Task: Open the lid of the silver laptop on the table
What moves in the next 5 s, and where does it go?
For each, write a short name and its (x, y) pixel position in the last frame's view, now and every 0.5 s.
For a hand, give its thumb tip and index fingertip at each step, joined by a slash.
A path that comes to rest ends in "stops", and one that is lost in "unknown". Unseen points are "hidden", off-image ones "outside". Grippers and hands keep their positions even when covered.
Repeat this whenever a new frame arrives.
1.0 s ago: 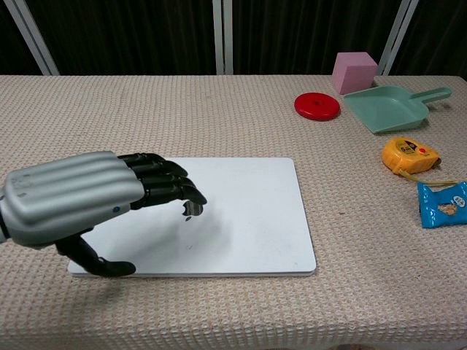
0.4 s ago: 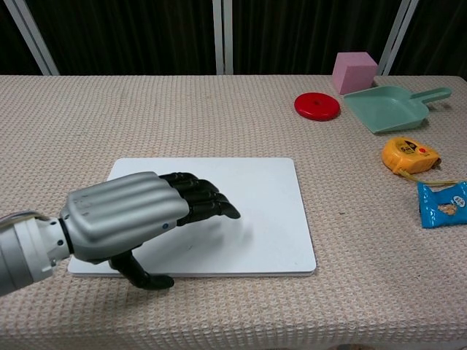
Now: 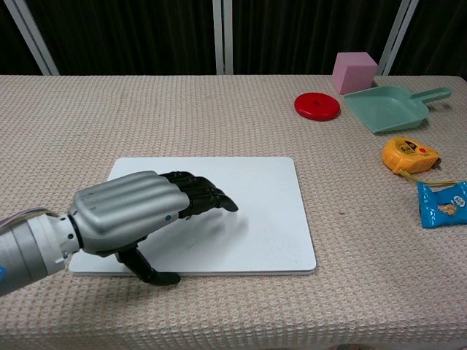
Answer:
silver laptop: (199, 217) (206, 198) (205, 182) (203, 176) (203, 174) (204, 163) (208, 136) (211, 121) (213, 116) stops
left robot hand: (179, 279)/(237, 209) (180, 238)/(226, 192) (171, 195)/(211, 137) (171, 182)/(207, 125) (176, 163)/(207, 104) (180, 118)/(207, 62) (182, 60)/(208, 18) (180, 26)/(202, 0) (173, 12)/(194, 0) (171, 4)/(191, 0) outside
right robot hand: outside outside (417, 245)/(359, 186) (359, 249)/(304, 198) (320, 250)/(268, 204) (294, 253)/(243, 210) (283, 250)/(234, 208) (276, 248)/(229, 206) (274, 246)/(227, 205) (303, 231)/(255, 182) (379, 191)/(330, 124)

